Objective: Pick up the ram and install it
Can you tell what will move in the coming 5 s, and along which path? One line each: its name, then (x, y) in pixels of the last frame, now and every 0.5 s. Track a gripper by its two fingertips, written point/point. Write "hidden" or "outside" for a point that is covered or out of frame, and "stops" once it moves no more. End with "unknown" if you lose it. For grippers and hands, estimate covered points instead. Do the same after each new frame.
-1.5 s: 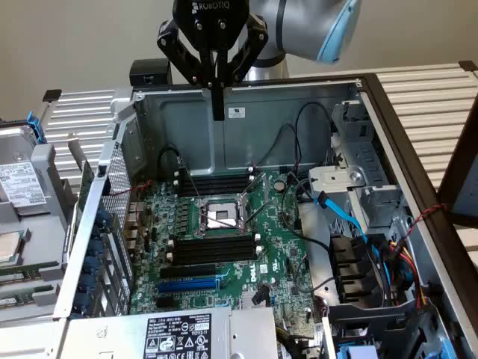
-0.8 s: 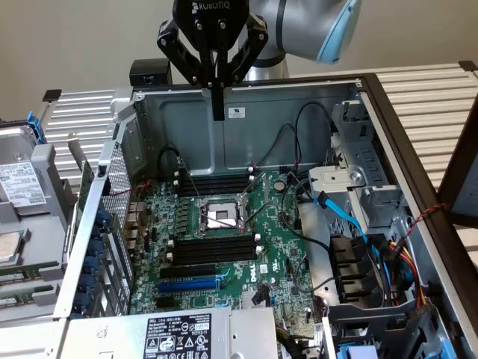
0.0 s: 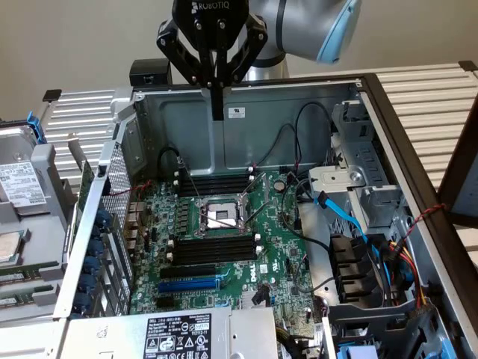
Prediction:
black two-finger gripper: (215, 120)/(221, 120) (200, 121)/(206, 121) (185, 122)/(191, 122) (167, 124)/(173, 123) (149, 126)/(155, 125) (131, 128)/(137, 127) (113, 129)/(118, 129) (94, 131)/(100, 131) (75, 134)/(81, 133) (56, 137)/(62, 136) (37, 140)/(43, 140)

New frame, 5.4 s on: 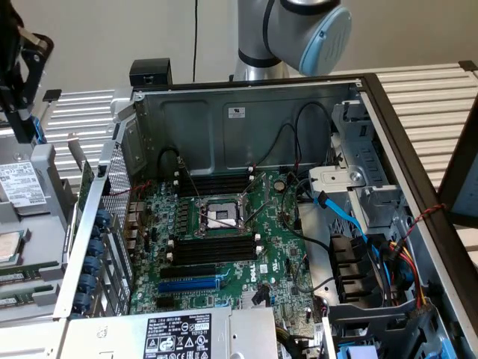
black two-finger gripper: (22, 143)/(28, 142) (6, 146)/(9, 145) outside outside outside outside outside outside outside outside outside

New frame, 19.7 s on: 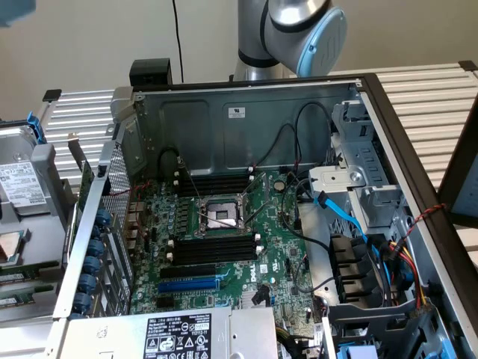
black two-finger gripper: (0, 270)/(5, 261) (3, 276)/(9, 266) (6, 283)/(12, 272) (9, 288)/(15, 277) (10, 292)/(16, 280) (10, 293)/(16, 282) (11, 295)/(16, 284) (14, 299)/(18, 288) (16, 302)/(19, 292) stops

